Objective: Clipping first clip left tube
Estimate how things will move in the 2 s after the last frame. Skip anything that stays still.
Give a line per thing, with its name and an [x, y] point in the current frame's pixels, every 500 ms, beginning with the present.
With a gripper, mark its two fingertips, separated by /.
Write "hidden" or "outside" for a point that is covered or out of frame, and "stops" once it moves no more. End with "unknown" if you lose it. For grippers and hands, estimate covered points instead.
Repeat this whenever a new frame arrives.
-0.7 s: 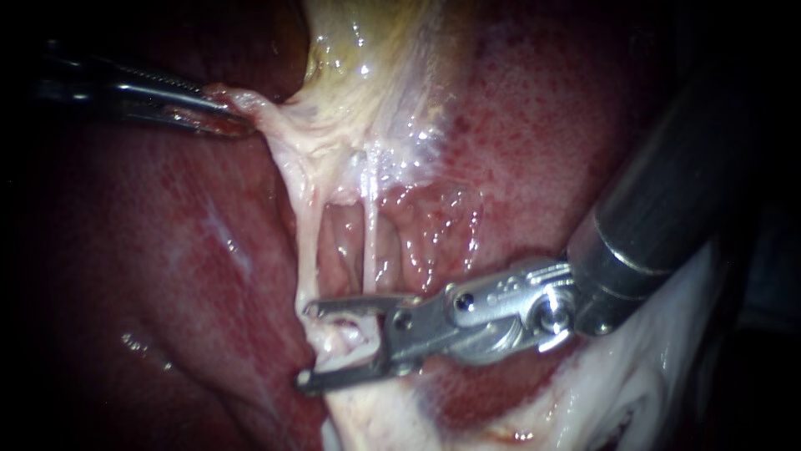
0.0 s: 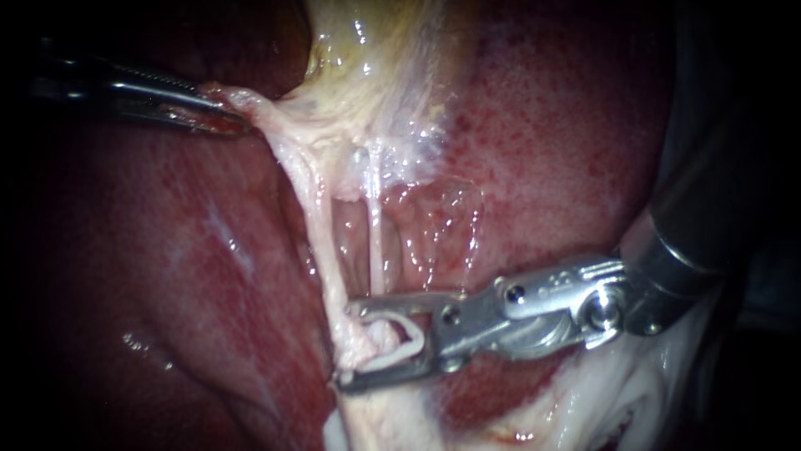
white surgical clip: [386, 341] [381, 334] [369, 328] [350, 350] [335, 367]
thick pale tissue tube: [327, 261] [328, 261] [329, 262] [323, 270] [318, 277]
right gripper: [352, 308]/[339, 382] [343, 301]/[335, 370] [328, 297]/[327, 362] [304, 320]/[304, 389] [284, 338]/[285, 411]

